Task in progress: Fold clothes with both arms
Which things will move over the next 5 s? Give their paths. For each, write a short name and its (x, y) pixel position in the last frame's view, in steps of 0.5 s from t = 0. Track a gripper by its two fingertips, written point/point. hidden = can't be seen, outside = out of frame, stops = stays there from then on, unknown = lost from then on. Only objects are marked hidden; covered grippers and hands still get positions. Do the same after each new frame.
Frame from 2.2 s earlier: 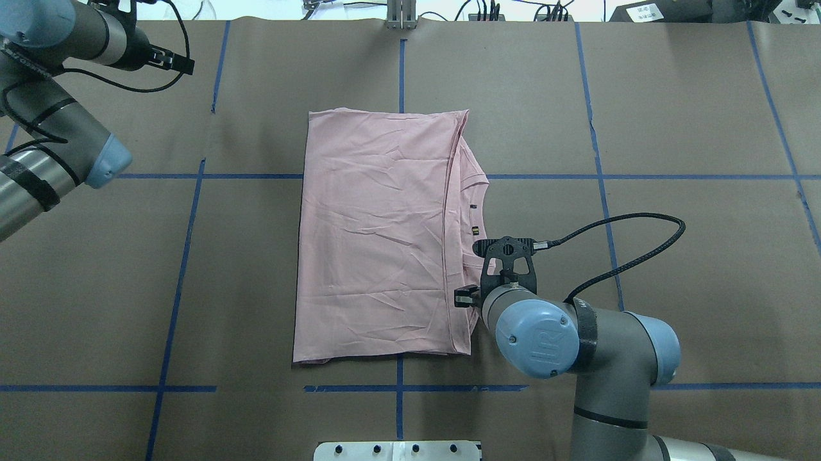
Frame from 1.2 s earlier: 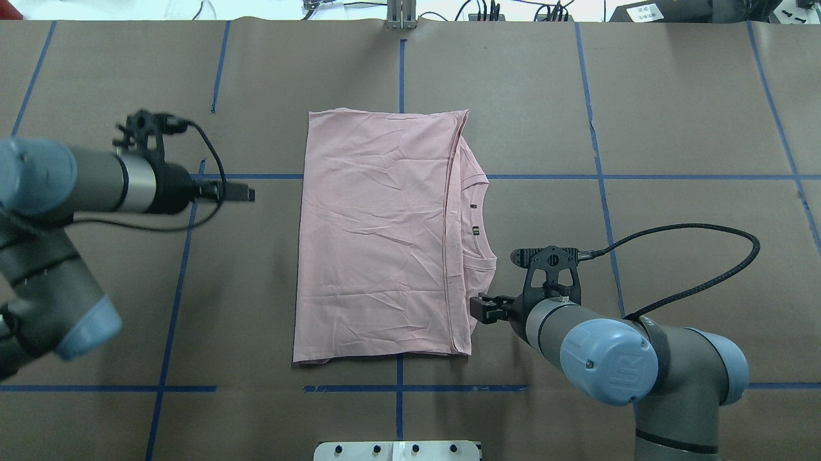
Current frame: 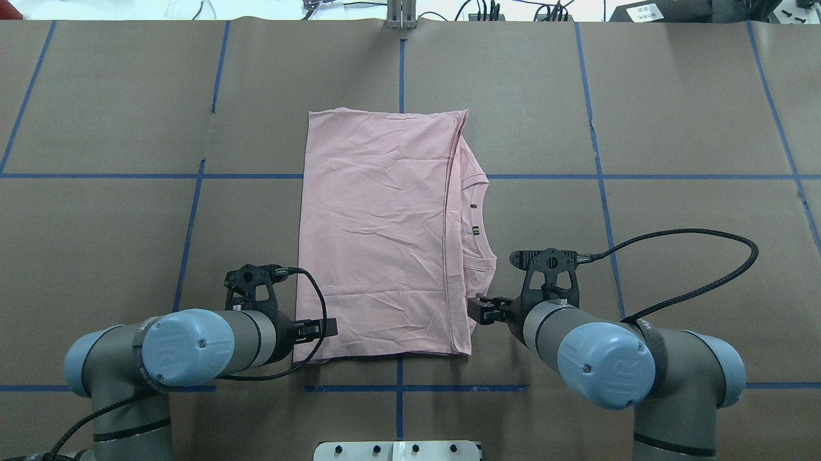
pink shirt: (390, 234) (390, 234) (390, 234) (390, 234) (390, 234) (390, 234) (390, 234) (390, 234) (390, 234) (391, 243) (394, 274)
robot's left gripper: (284, 334)/(330, 327) (290, 350)/(332, 343) (291, 353)/(330, 347) (291, 353)/(325, 347) (310, 351)/(315, 351) stops
robot's right gripper: (479, 299)/(529, 298) (479, 300)/(529, 299) (480, 300)/(529, 299) (480, 300)/(530, 299) (480, 300)/(529, 299) (468, 309)/(518, 310) (441, 320)/(485, 325) (443, 323)/(478, 327) (443, 327)/(473, 330) (453, 328)/(456, 329) (452, 323)/(455, 324)

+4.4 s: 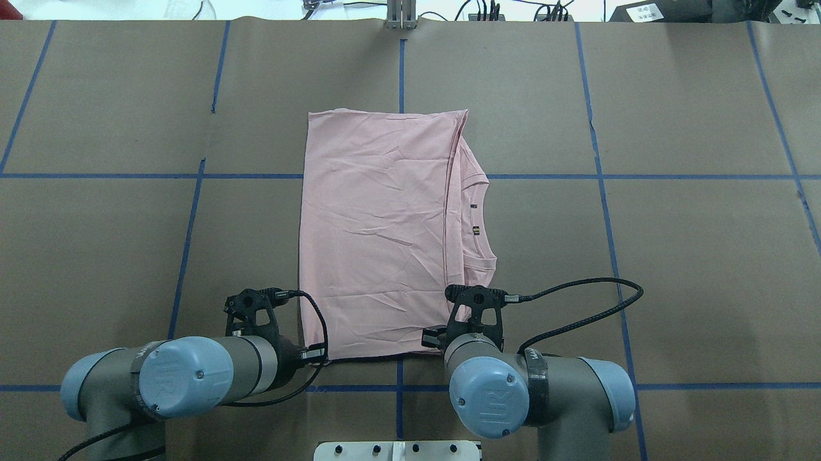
pink shirt: (390, 234) (393, 265) (397, 296) (399, 312) (400, 300) (401, 294) (402, 281) (402, 275) stops
robot's left gripper: (313, 353)/(314, 353) (315, 353)/(316, 353) (289, 384)/(291, 383) (286, 383)/(288, 383) (315, 300)/(316, 300) (313, 271)/(314, 271) (302, 227)/(303, 227) (263, 171)/(297, 175) (241, 153)/(287, 161) (126, 103)/(174, 125) outside
robot's right gripper: (450, 328)/(461, 329) (450, 325)/(453, 326) (478, 339)/(481, 340) (490, 347)/(494, 347) (460, 280)/(463, 281) (449, 240)/(452, 240) (445, 217)/(448, 217) (427, 169)/(461, 170) (434, 148)/(482, 148) (535, 120)/(583, 113) (705, 100)/(752, 85)

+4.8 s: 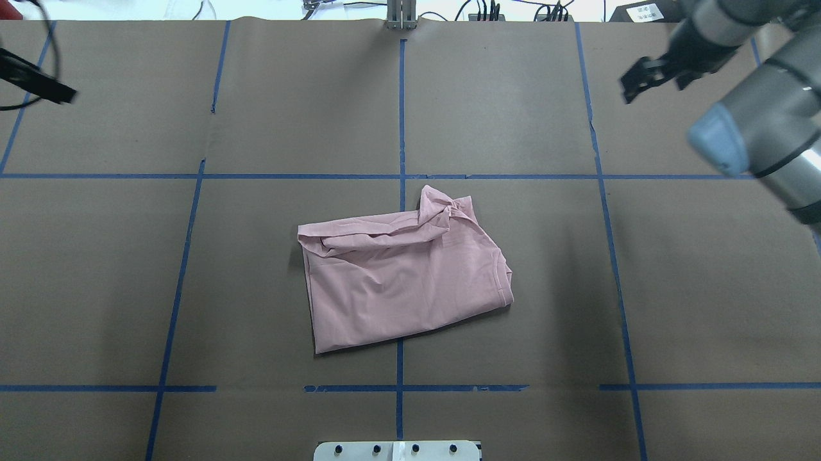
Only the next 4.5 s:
robot's left gripper: (22, 67)/(73, 97) outside outside outside outside outside stops
robot's right gripper: (624, 101)/(673, 89) (807, 145)/outside outside outside outside outside outside outside outside outside

